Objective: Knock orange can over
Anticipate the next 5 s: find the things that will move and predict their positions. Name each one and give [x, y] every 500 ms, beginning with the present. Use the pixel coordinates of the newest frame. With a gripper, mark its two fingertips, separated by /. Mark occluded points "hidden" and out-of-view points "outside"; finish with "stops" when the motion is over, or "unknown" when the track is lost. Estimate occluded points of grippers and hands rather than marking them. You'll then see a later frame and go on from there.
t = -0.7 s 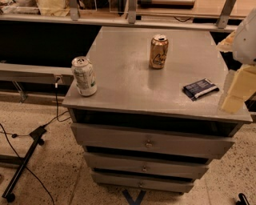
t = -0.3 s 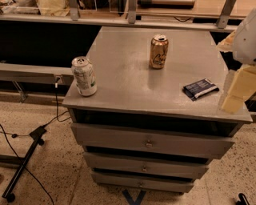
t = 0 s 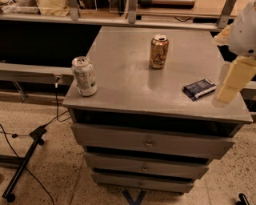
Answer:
robot gripper: [219, 103]/[214, 40] [201, 81]/[199, 33] [191, 65]/[191, 23] [188, 64]/[191, 24] [180, 60]/[188, 24] [170, 55]/[184, 25] [160, 50]/[180, 25] [157, 58]/[177, 32] [155, 63]/[176, 38] [150, 65]/[170, 43] [148, 64]/[164, 46]

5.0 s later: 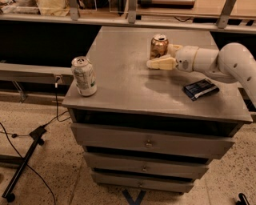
orange can: [159, 52] [156, 47] [154, 42] [153, 37] [157, 34] [162, 36] [164, 52] [163, 56] [161, 61] [158, 65] [158, 65]
robot gripper: [148, 64]/[164, 46] [146, 58]/[160, 41] [145, 52]/[156, 37] [146, 47]/[154, 32] [154, 46]/[158, 30] [161, 49]/[163, 33] [165, 64]/[165, 47] [165, 68]/[165, 51] [165, 73]/[165, 48] [169, 76]/[167, 40] [179, 71]/[170, 32]

